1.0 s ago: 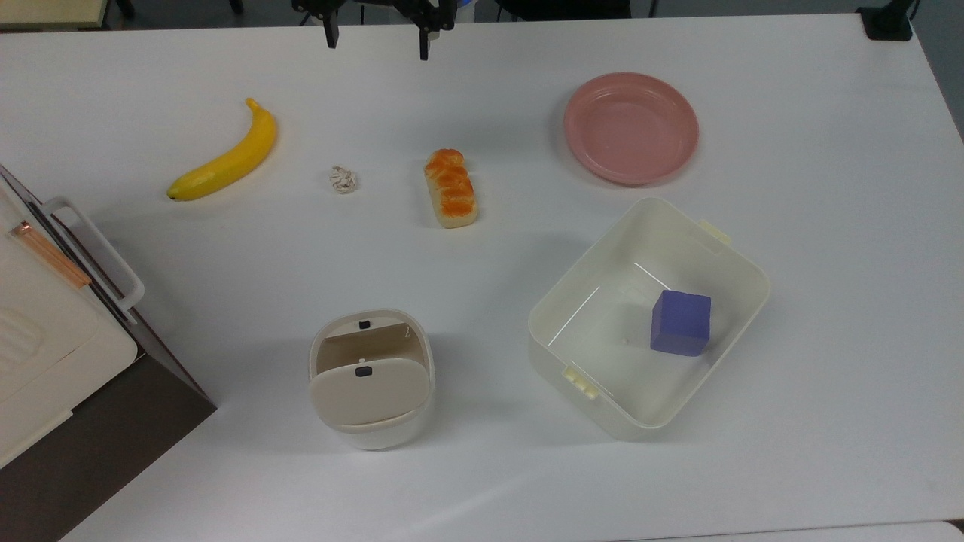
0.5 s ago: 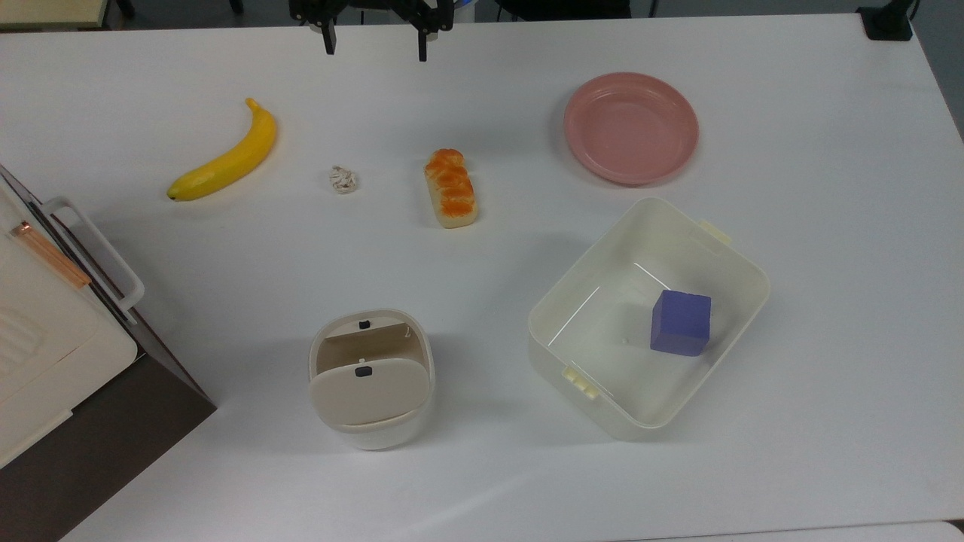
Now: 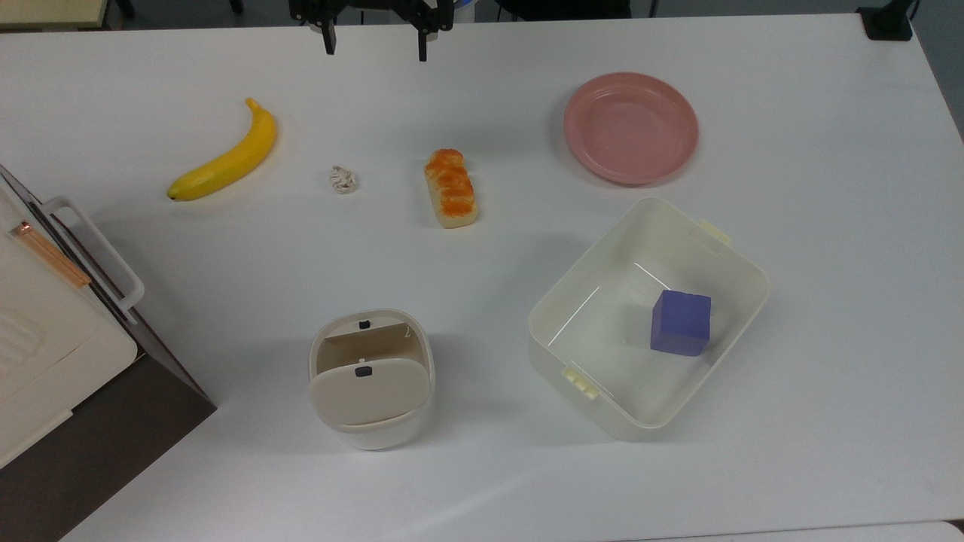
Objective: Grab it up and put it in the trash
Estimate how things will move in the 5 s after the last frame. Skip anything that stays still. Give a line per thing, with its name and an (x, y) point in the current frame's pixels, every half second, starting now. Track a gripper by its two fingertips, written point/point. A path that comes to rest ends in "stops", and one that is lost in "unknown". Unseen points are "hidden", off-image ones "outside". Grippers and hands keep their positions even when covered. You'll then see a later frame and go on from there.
crumpled white paper ball: (343, 179) (343, 179) (343, 179) (343, 179) (343, 179) (343, 179) (343, 179) (339, 180) (331, 182) (336, 203) (322, 250)
gripper: (335, 49)/(419, 55) (335, 49)/(419, 56) (336, 51)/(419, 57) (343, 62)/(422, 68) (332, 91)/(401, 99) (309, 148)/(372, 160) (301, 161)/(363, 173) (301, 164)/(360, 175) (320, 172)/(336, 174) (332, 192)/(341, 193) (323, 234)/(331, 237)

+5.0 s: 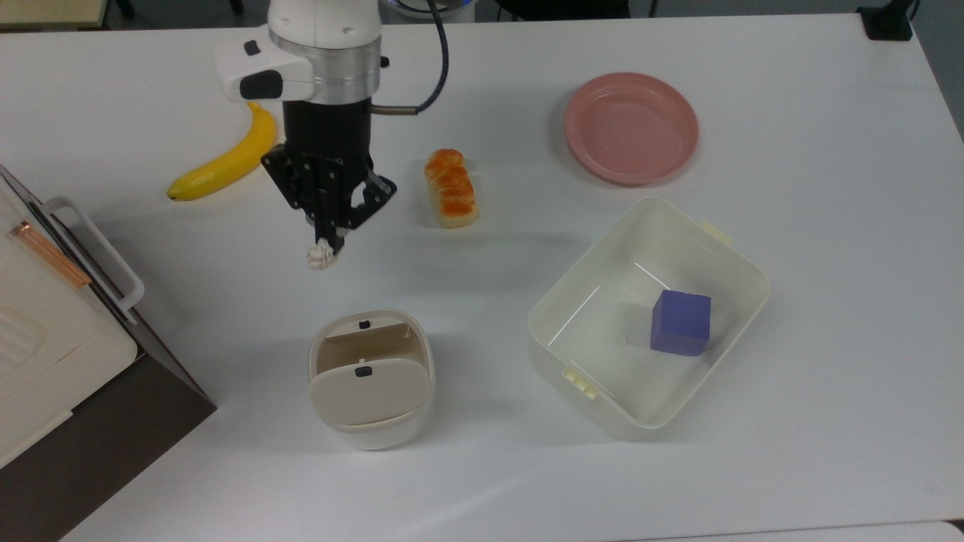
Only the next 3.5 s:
crumpled white paper ball: (321, 254) (350, 312) (372, 354) stops
gripper: (325, 242)/(332, 244) (358, 311)/(365, 316) (360, 328)/(383, 344) (336, 299)/(403, 343) (311, 202)/(392, 228) (273, 10)/(361, 28) (322, 20)/(407, 34) (323, 41)/(407, 54)

